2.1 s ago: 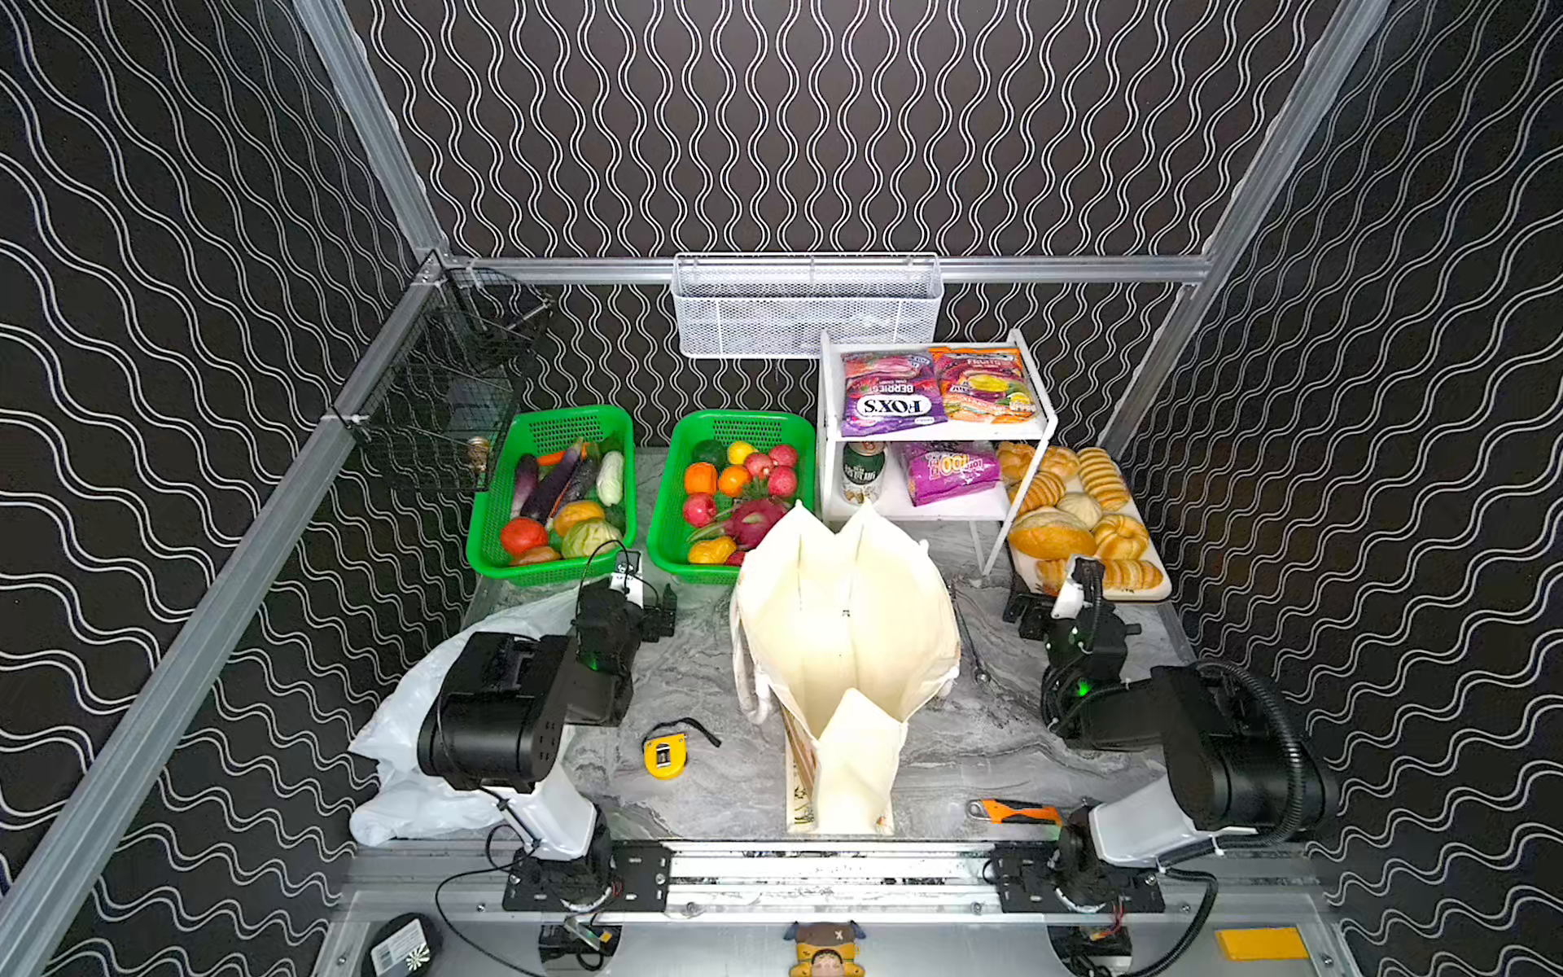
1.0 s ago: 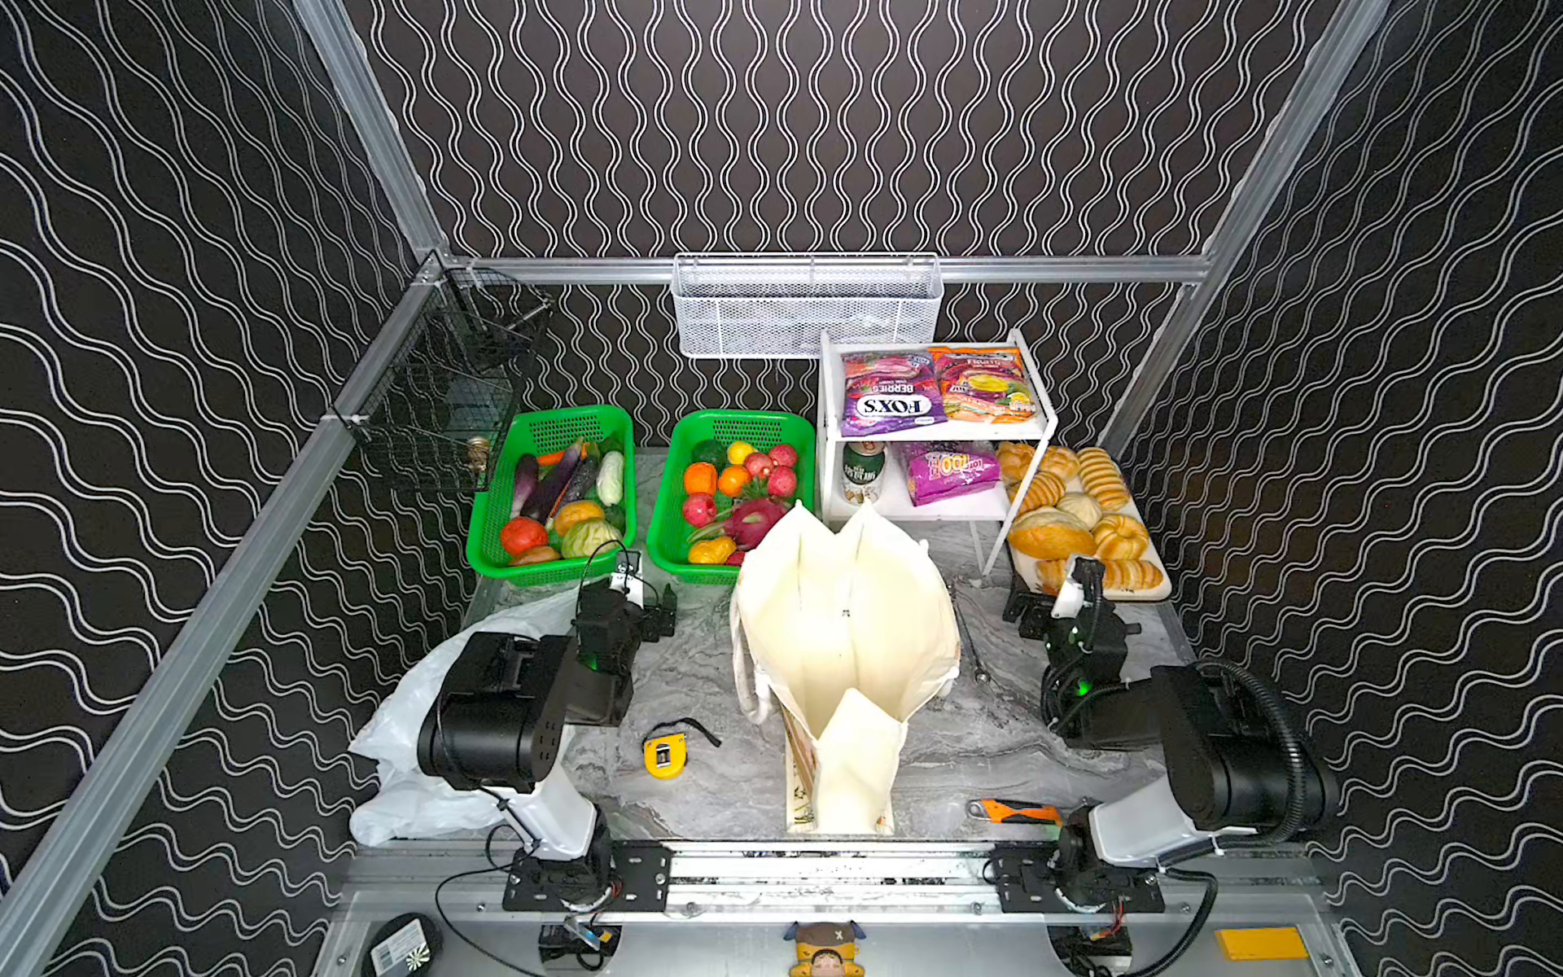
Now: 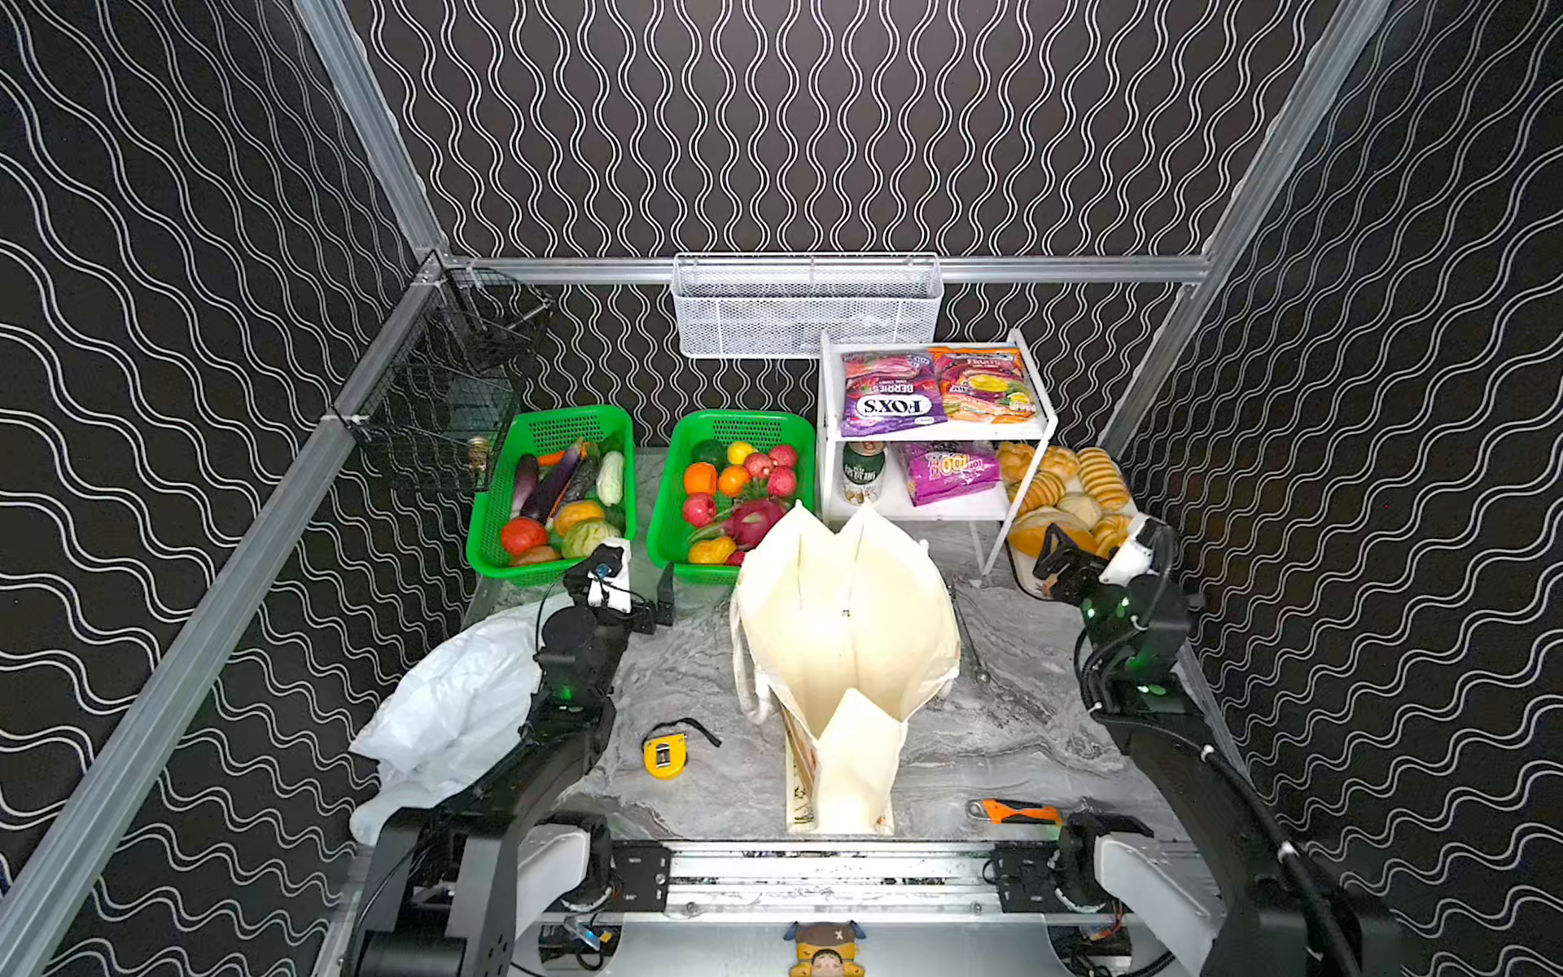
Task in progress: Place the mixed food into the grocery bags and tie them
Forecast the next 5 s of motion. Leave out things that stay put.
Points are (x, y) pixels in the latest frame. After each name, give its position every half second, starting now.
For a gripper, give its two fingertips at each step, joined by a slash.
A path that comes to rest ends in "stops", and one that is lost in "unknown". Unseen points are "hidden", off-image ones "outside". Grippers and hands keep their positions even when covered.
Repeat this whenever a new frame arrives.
cream canvas tote bag: (845, 655) (845, 655) (840, 655) (812, 655) (769, 645) (755, 655) (746, 640) stops
left gripper: (603, 559)/(669, 564) (637, 528)/(681, 533) (697, 554)/(718, 555) (730, 578)/(737, 583) (691, 564)/(696, 569) (667, 581)/(672, 586) (667, 560)/(676, 567) (650, 552)/(667, 562) (606, 562)/(637, 564) stops
right gripper: (1048, 530)/(1084, 528) (1000, 534)/(1016, 553) (904, 612)/(913, 620) (848, 622)/(853, 627) (804, 608)/(808, 613) (796, 628)/(801, 633) (818, 585)/(834, 585) (877, 550)/(913, 542) (850, 503)/(894, 493) (840, 493)/(884, 483) (840, 490)/(882, 481)

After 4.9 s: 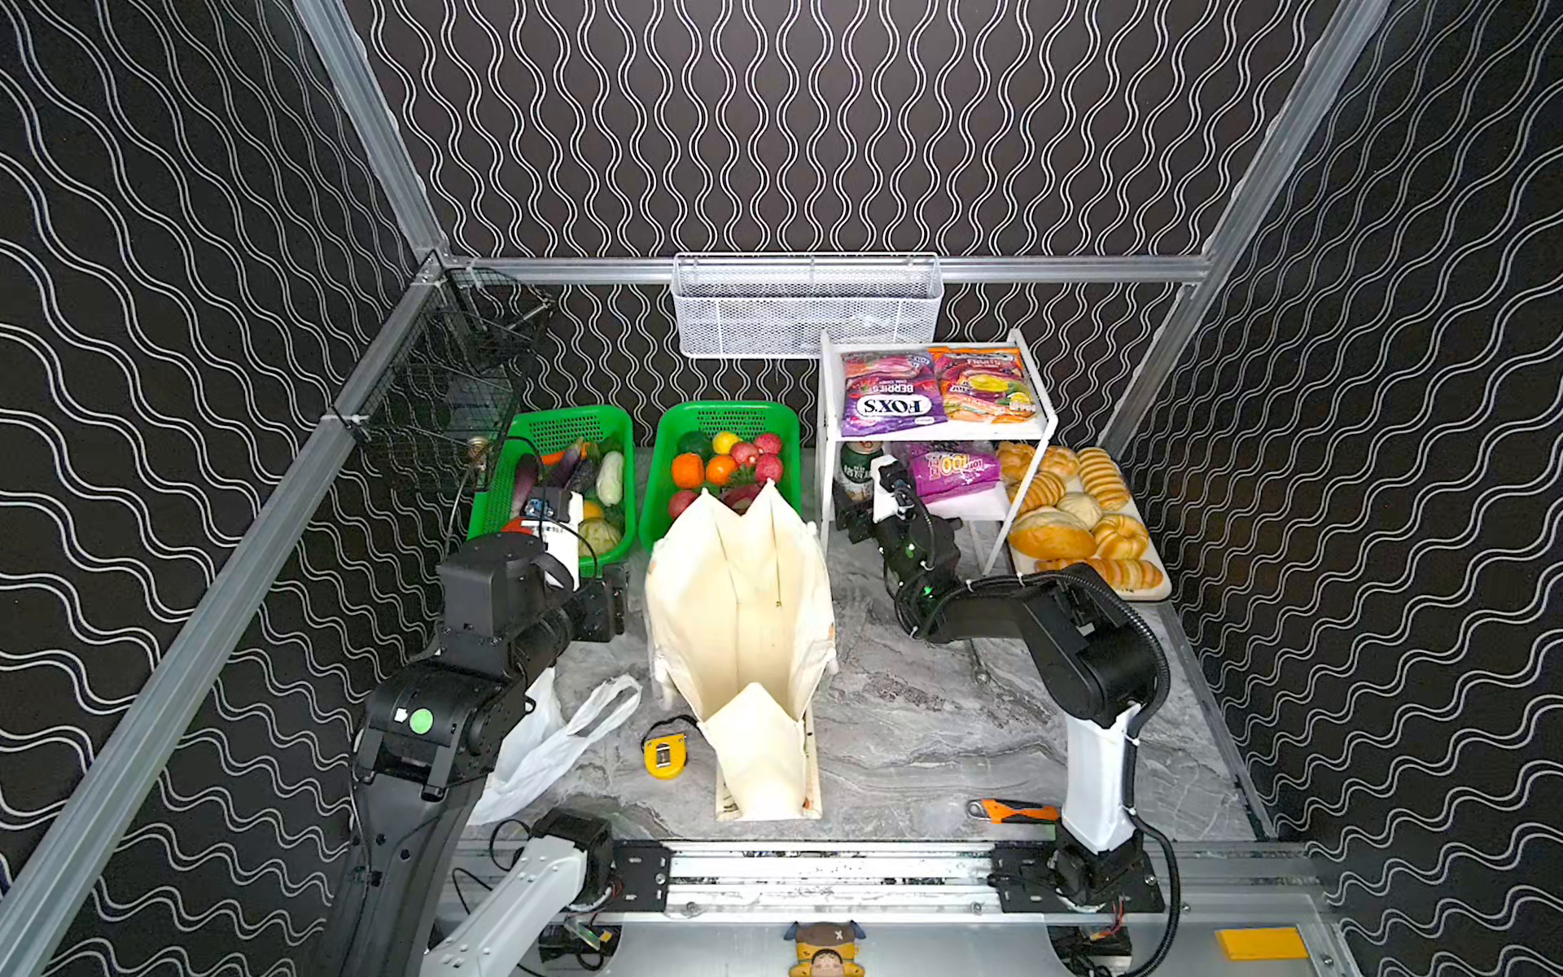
green drink can: (860, 469) (874, 491) (891, 520) (840, 535) (830, 545) (828, 552) (755, 556) hidden hidden hidden hidden
left gripper: (593, 572)/(628, 576) (630, 552)/(667, 557) (711, 537)/(740, 542) (823, 559)/(857, 574) (821, 550)/(862, 572) (813, 552)/(852, 576) (740, 562)/(781, 574) (738, 594)/(777, 603) (747, 605)/(787, 615) stops
right gripper: (838, 486)/(879, 476) (850, 508)/(894, 501) (860, 552)/(904, 537) (825, 574)/(855, 552) (823, 586)/(850, 562) (816, 594)/(845, 559) (801, 567)/(814, 557) (795, 576)/(802, 572) stops

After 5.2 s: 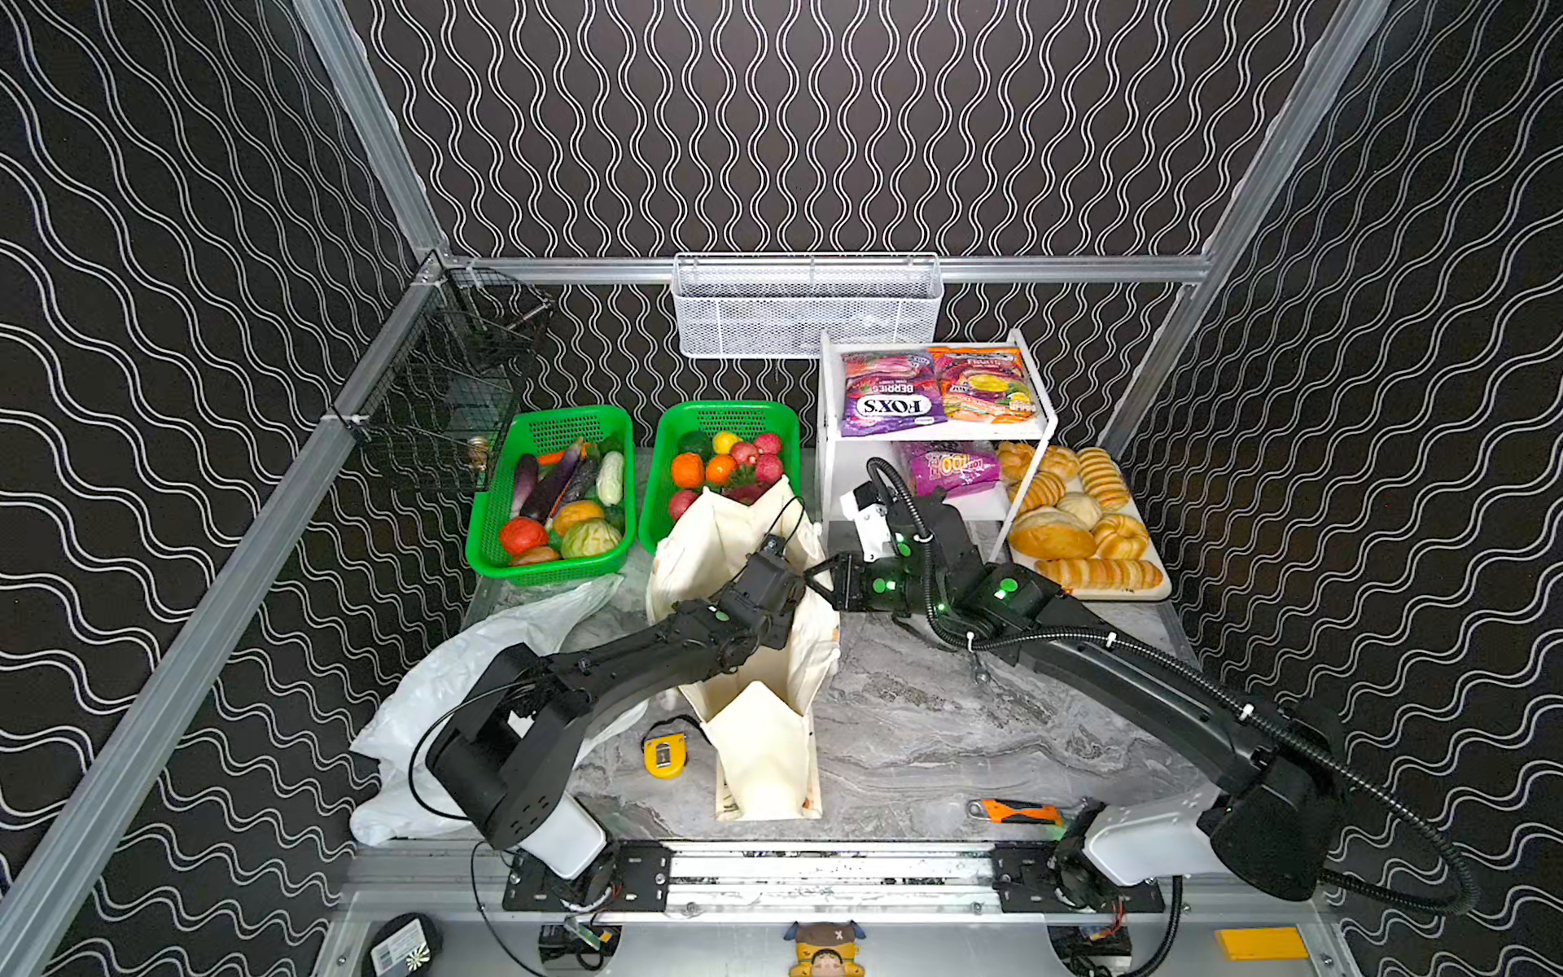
magenta grape candy packet: (947, 467) (947, 467) (947, 467) (947, 467) (947, 467) (947, 467) (947, 467) (944, 467) (928, 474) stops
left gripper: (747, 618)/(786, 628) (745, 616)/(789, 627) (743, 611)/(795, 623) (745, 599)/(799, 609) (743, 577)/(799, 587) (730, 549)/(783, 559) (698, 556)/(747, 565) (667, 571)/(712, 578) stops
right gripper: (801, 576)/(806, 574) (802, 575)/(807, 573) (804, 574)/(808, 572) (803, 573)/(808, 570) (816, 562)/(825, 553) (895, 521)/(915, 514) (955, 494)/(988, 488) (946, 484)/(973, 480) (919, 507)/(938, 503) (940, 499)/(967, 494) (950, 483)/(978, 477)

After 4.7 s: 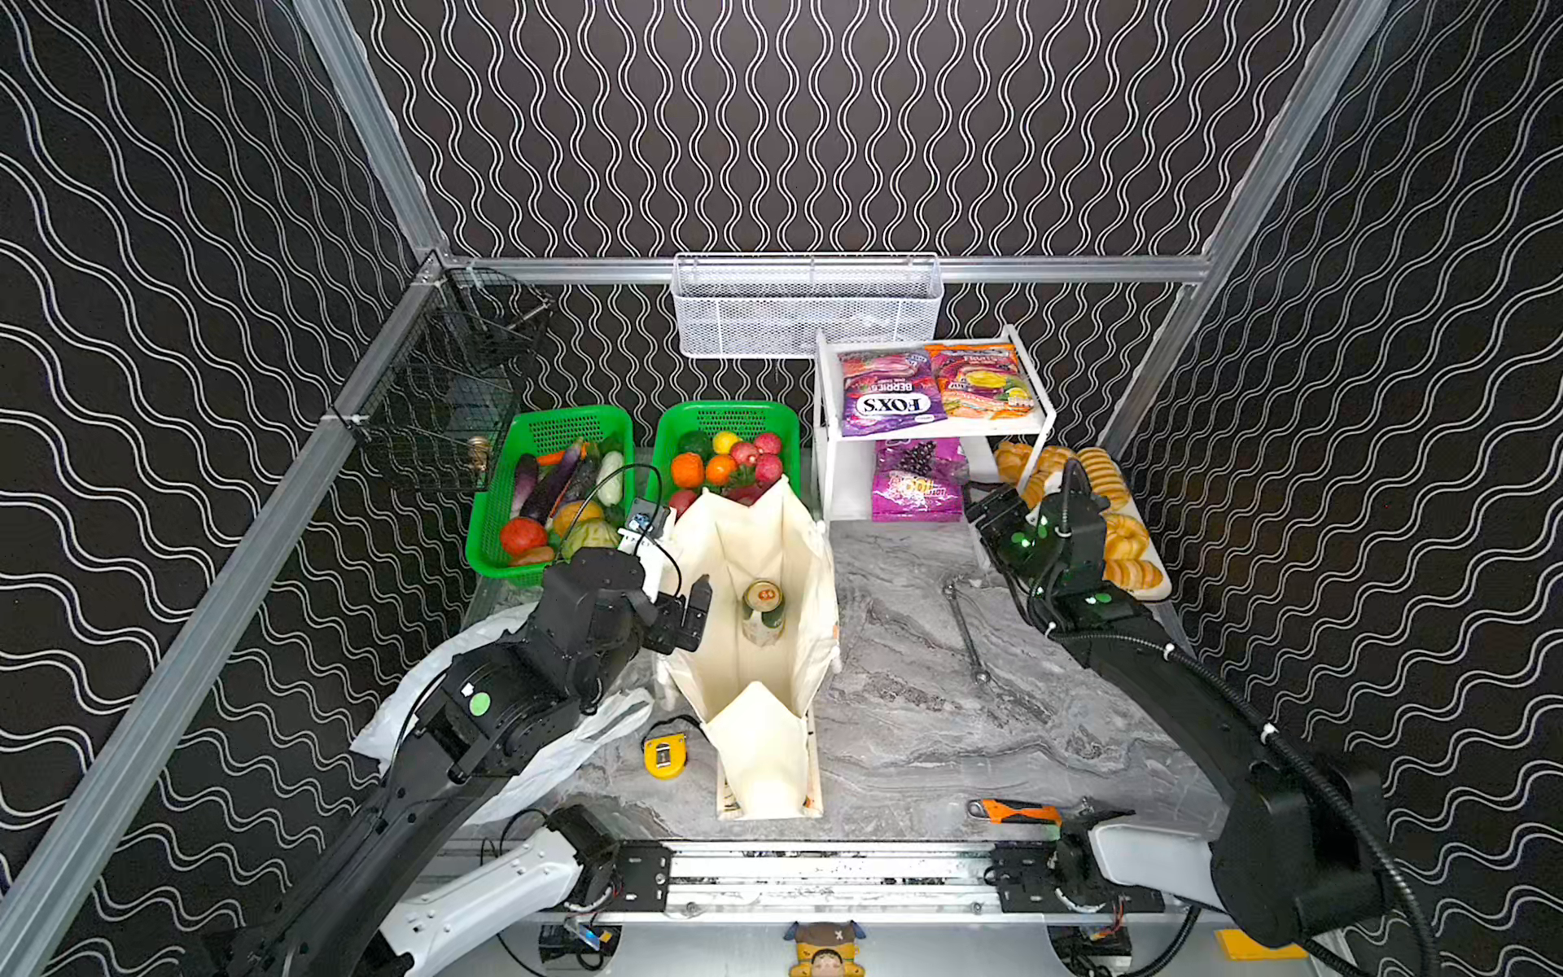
magenta grape candy packet: (918, 479) (916, 480) (917, 483) (938, 526) (932, 544) (821, 558) (771, 619) (754, 665) (752, 680) stops
left gripper: (664, 569)/(708, 576) (659, 569)/(703, 576) (656, 572)/(698, 579) (653, 567)/(689, 574) (664, 582)/(686, 591) (677, 602)/(690, 610) stops
right gripper: (965, 488)/(994, 484) (940, 480)/(968, 473) (938, 488)/(953, 482) (961, 529)/(967, 524) (959, 540)/(964, 535) (846, 550)/(851, 545) (781, 614)/(786, 609) (749, 664)/(754, 658) (731, 684)/(738, 667) (757, 628)/(766, 612) (796, 605)/(804, 595)

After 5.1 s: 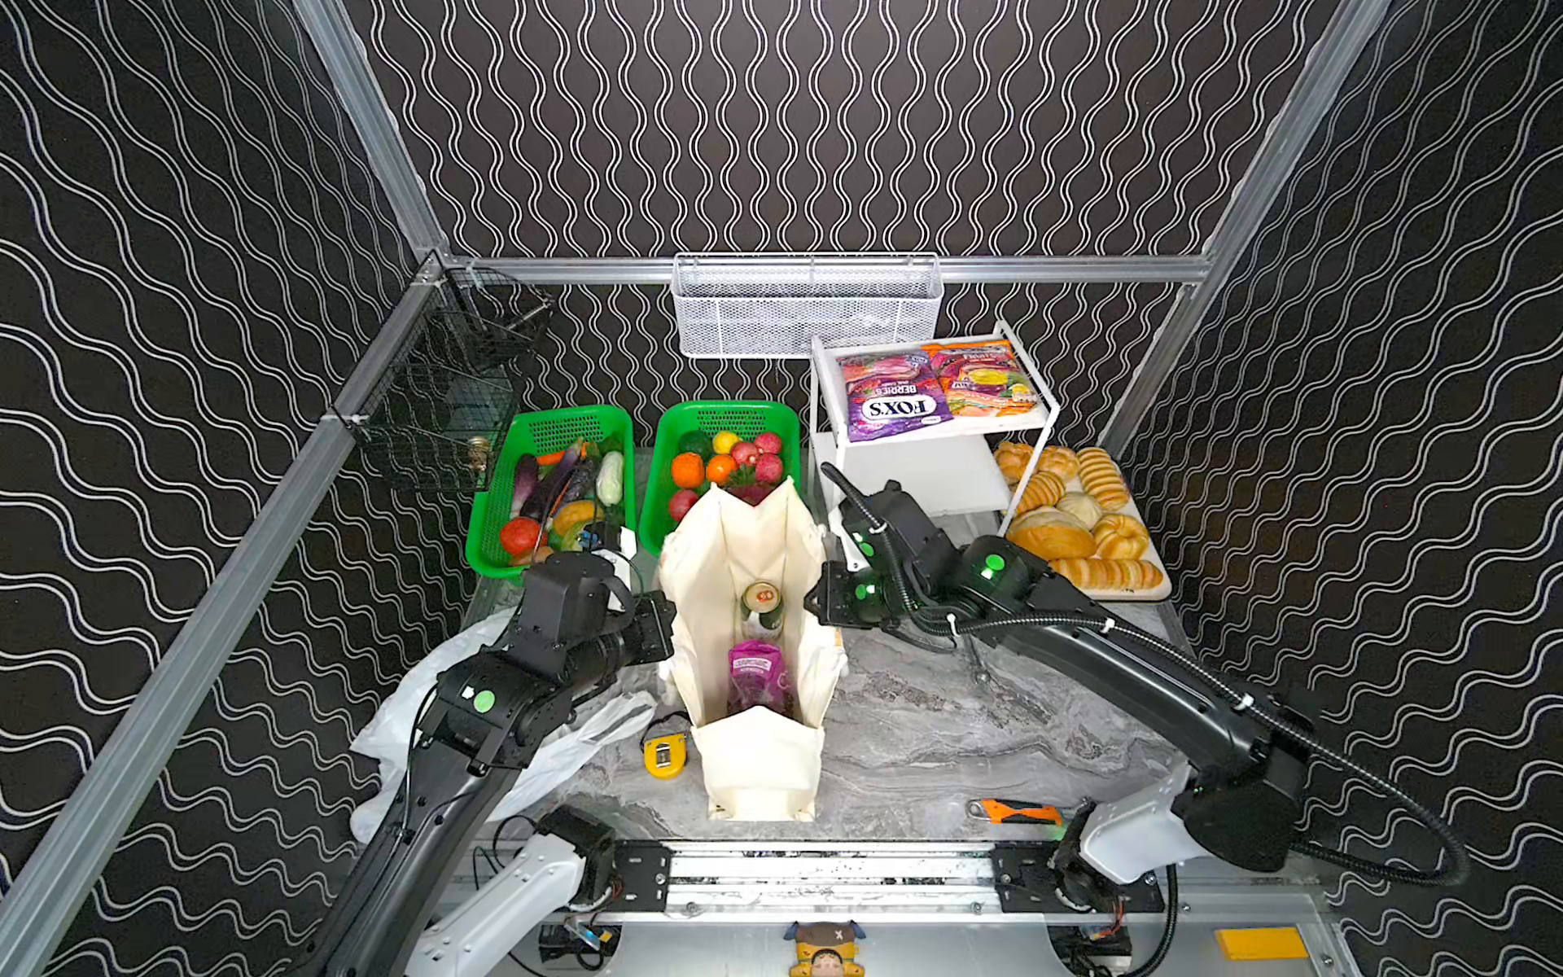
purple Fox's candy packet: (894, 396) (894, 396) (894, 396) (894, 396) (894, 396) (899, 394) (932, 393) (927, 438) (811, 579) (761, 648) (748, 669)
left gripper: (672, 606)/(679, 611) (681, 599)/(689, 604) (675, 572)/(693, 579) (658, 551)/(682, 558) (655, 545)/(679, 552) (652, 548)/(676, 555) (650, 551)/(675, 558) (654, 557)/(678, 565) (665, 571)/(686, 578) (673, 578)/(691, 586) (676, 579)/(694, 589)
right gripper: (804, 603)/(811, 594) (807, 566)/(815, 558) (902, 440)/(915, 425) (925, 384)/(941, 365) (910, 380)/(929, 362) (923, 376)/(930, 369) (944, 361)/(949, 356) (933, 403)/(938, 398) (811, 539)/(816, 534) (752, 617)/(757, 611) (767, 622)/(773, 614)

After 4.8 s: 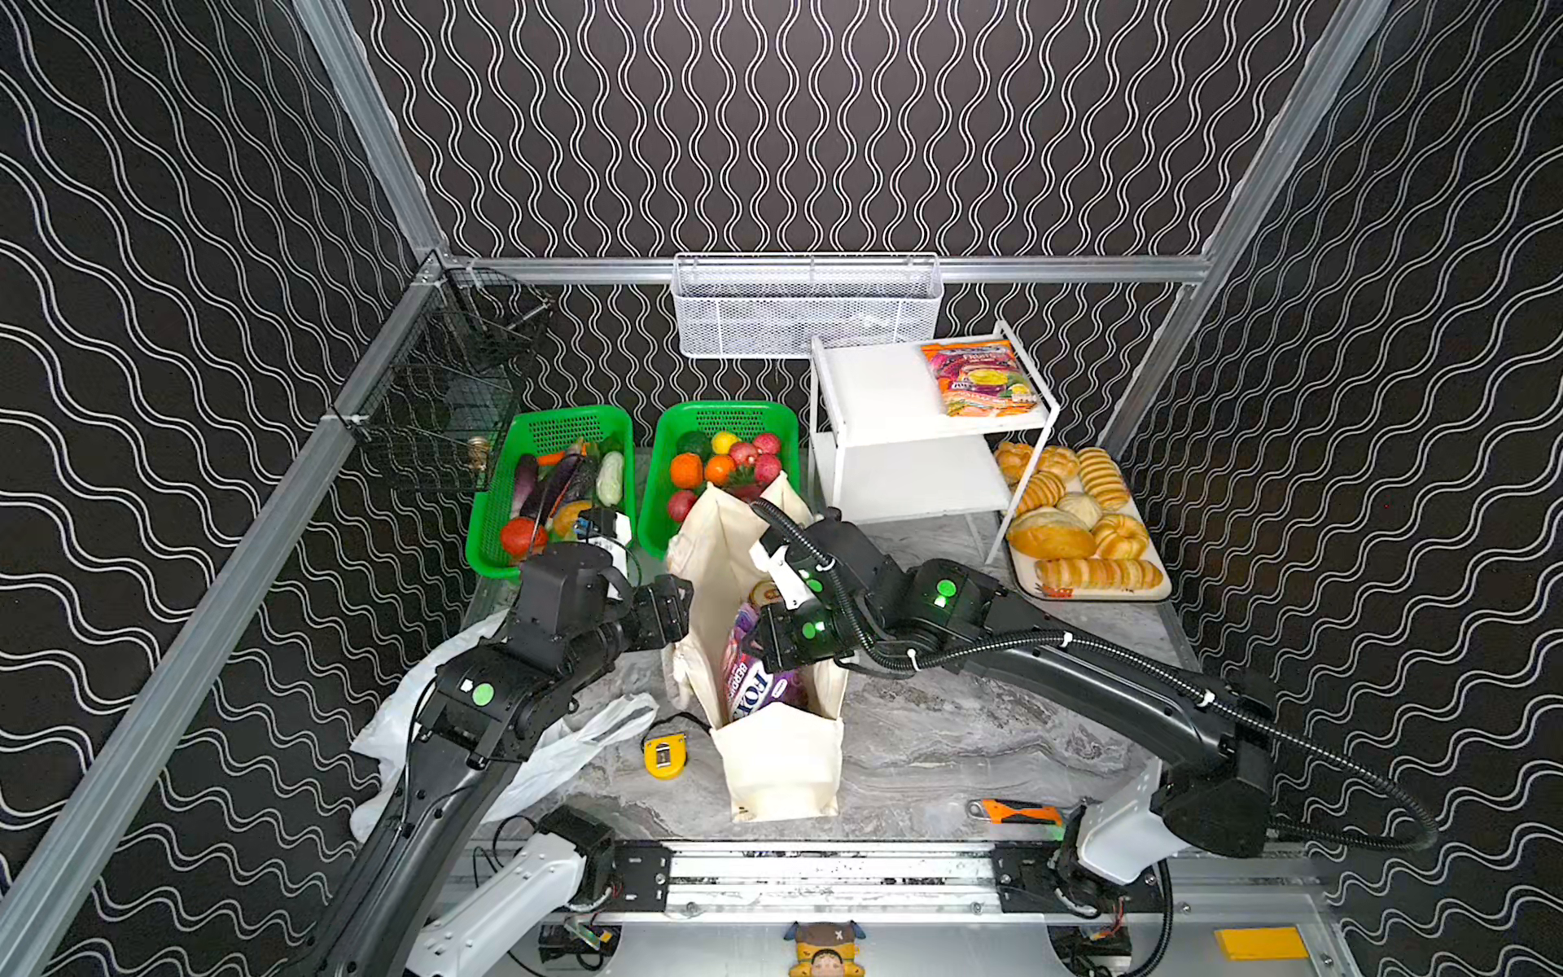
cream canvas tote bag: (762, 642) (755, 642) (759, 644) (809, 654) (926, 660) (1025, 634) (1115, 628) (1162, 637) (1182, 644) stops
green drink can: (767, 608) (767, 608) (767, 608) (815, 617) (929, 621) (1008, 606) (1087, 609) hidden hidden hidden hidden
magenta grape candy packet: (772, 677) (777, 677) (780, 678) (821, 683) (921, 681) (1006, 663) (1087, 671) (1141, 682) (1168, 690) (1180, 706) hidden
purple Fox's candy packet: (757, 662) (734, 679) (731, 689) (780, 698) (893, 699) hidden hidden hidden hidden hidden hidden
left gripper: (676, 579)/(694, 589) (675, 579)/(694, 589) (688, 594)/(701, 602) (755, 614)/(762, 618) (889, 617)/(894, 622) (997, 606)/(1002, 611) (1084, 613)/(1089, 618) (1142, 629)/(1147, 634) (1166, 637)/(1171, 641) (1175, 626)/(1173, 642) (1182, 617)/(1176, 635)
right gripper: (742, 640)/(747, 633) (803, 596)/(812, 586) (820, 588)/(827, 580) (863, 595)/(868, 590) (985, 585)/(990, 581) (1090, 579)/(1095, 574) (1183, 573)/(1188, 568) (1215, 577)/(1220, 573) (1223, 579)/(1227, 574) (1231, 561)/(1251, 542) (1231, 535)/(1265, 504)

